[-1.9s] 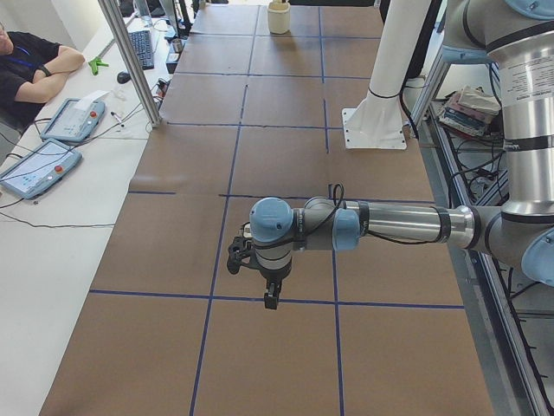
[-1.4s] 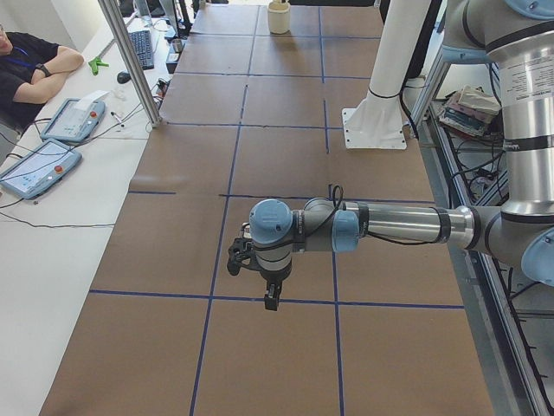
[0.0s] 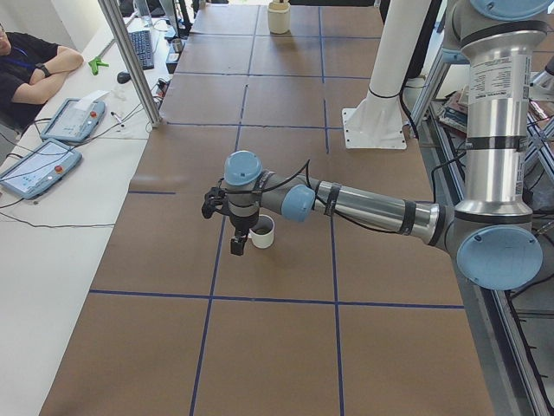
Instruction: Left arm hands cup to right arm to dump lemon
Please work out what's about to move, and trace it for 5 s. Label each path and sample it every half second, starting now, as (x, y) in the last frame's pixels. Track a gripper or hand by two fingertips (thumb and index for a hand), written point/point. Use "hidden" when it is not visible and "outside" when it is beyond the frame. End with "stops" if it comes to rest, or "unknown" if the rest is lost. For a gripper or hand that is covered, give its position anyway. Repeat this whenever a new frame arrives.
white cup with handle: (261, 231) (261, 231) (261, 231) (260, 228) (258, 225) (255, 204) (252, 174) (249, 149) (249, 131) (249, 117) (249, 108)
robot's left gripper: (240, 252)/(250, 228) (251, 248)/(257, 225) (256, 249)/(261, 227) (258, 242)/(259, 235) (257, 232)/(257, 231) (248, 210)/(249, 210) (244, 177)/(244, 176) (253, 145)/(253, 144) (255, 127)/(254, 127) (251, 114)/(251, 114) (252, 106)/(252, 106)
robot's right gripper: (281, 3)/outside (281, 3)/outside (281, 3)/outside (281, 3)/outside (280, 2)/outside (277, 0)/outside (266, 19)/(256, 12) (259, 39)/(247, 34) (259, 59)/(246, 53) (263, 76)/(250, 68) (267, 86)/(254, 76)

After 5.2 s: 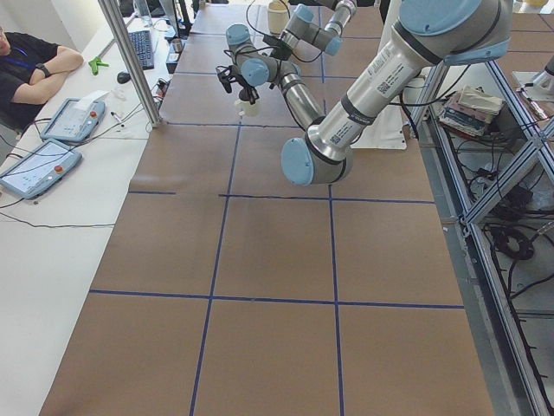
white cup with handle: (248, 105) (254, 97) (259, 91) (261, 88) (262, 87) (262, 87) (262, 87) (261, 85) (259, 65) (257, 46) (261, 31)
robot's left gripper: (253, 104)/(253, 103) (258, 97)/(257, 96) (264, 89)/(264, 89) (267, 86)/(267, 86) (267, 86)/(267, 85) (268, 85)/(268, 84) (271, 86)/(263, 72) (268, 108)/(261, 91) (267, 131)/(265, 115) (265, 139)/(268, 125) (266, 137)/(270, 124)
robot's right gripper: (269, 87)/(255, 77) (270, 89)/(256, 78) (270, 89)/(257, 79) (271, 90)/(257, 79) (271, 90)/(258, 80) (270, 90)/(258, 81) (270, 90)/(258, 81) (269, 90)/(257, 81) (260, 81)/(251, 71) (257, 57)/(250, 47) (268, 37)/(262, 28)

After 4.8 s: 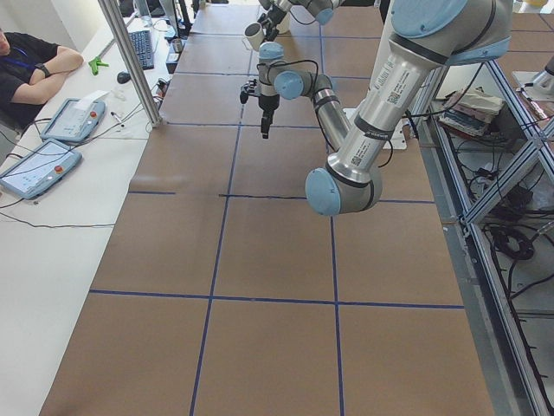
white cup with handle: (255, 36) (266, 26) (277, 17) (281, 10) (282, 4) hidden hidden hidden hidden hidden hidden
robot's right gripper: (260, 45)/(254, 36) (274, 30)/(268, 23) (282, 24)/(277, 22) (288, 10)/(285, 14) outside/(285, 8) outside/(283, 0) outside outside outside outside outside

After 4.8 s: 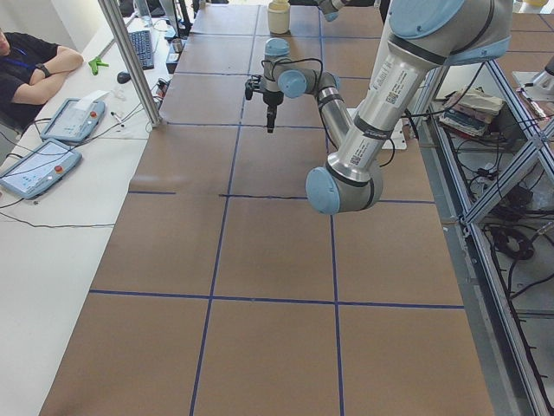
white cup with handle: hidden hidden hidden (270, 4) (259, 30) (248, 55) (246, 75) (250, 89) (254, 101) (258, 103) (261, 104)
robot's left gripper: (270, 133)/(272, 118) (270, 133)/(272, 118) (271, 132)/(272, 118) (271, 133)/(273, 118) (274, 133)/(276, 118) (279, 129)/(282, 114) (276, 129)/(273, 113) (269, 122)/(262, 106) (263, 115)/(255, 99) (264, 111)/(256, 95) (266, 110)/(259, 94)
robot's right gripper: outside outside outside outside/(266, 0) (258, 19)/(253, 15) (249, 57)/(242, 50) (249, 90)/(241, 81) (252, 100)/(243, 89) (263, 108)/(254, 96) (267, 110)/(258, 98) (268, 110)/(259, 98)

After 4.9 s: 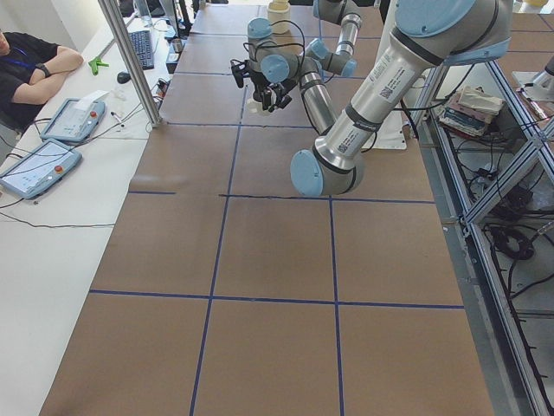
white cup with handle: (261, 104) (261, 104) (261, 104) (261, 104) (261, 104) (260, 104) (258, 106) (256, 107) (253, 112) (244, 131) (244, 154)
robot's left gripper: (265, 110)/(258, 94) (267, 109)/(260, 94) (268, 109)/(264, 100) (268, 110)/(265, 102) (268, 108)/(265, 103) (267, 108)/(265, 104) (266, 106)/(266, 106) (265, 108)/(265, 108) (255, 111)/(255, 110) (244, 128)/(243, 127) (235, 155)/(235, 155)

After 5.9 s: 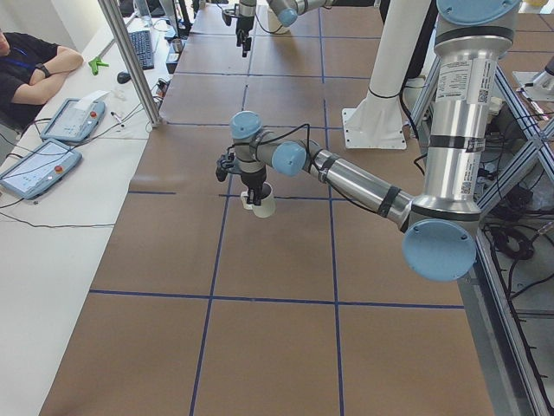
white cup with handle: (261, 200) (259, 213) (257, 223) (255, 227) (255, 230) (255, 232) hidden hidden hidden hidden hidden
person's hand: (48, 72)/(54, 74) (48, 72)/(54, 74) (48, 72)/(54, 74) (48, 72)/(54, 74) (48, 72)/(54, 74) (48, 72)/(54, 74) (50, 73)/(56, 76) (53, 74)/(59, 79) (61, 71)/(67, 77) (74, 65)/(79, 70) (88, 59)/(91, 63)
robot's left gripper: (258, 204)/(258, 203) (261, 218)/(261, 217) (253, 228)/(254, 227) (252, 232)/(252, 231) (251, 237)/(252, 232) (241, 249)/(248, 228) (236, 275)/(246, 249) (252, 290)/(259, 259) (258, 294)/(265, 263) (266, 301)/(272, 270) (268, 303)/(274, 271)
robot's right gripper: (244, 56)/(238, 46) (246, 28)/(241, 20) (252, 14)/(248, 7) (256, 13)/(252, 6) (258, 12)/(253, 6) (261, 10)/(257, 3) (263, 7)/(259, 0) (266, 6)/outside (270, 6)/outside (274, 4)/outside (277, 2)/outside

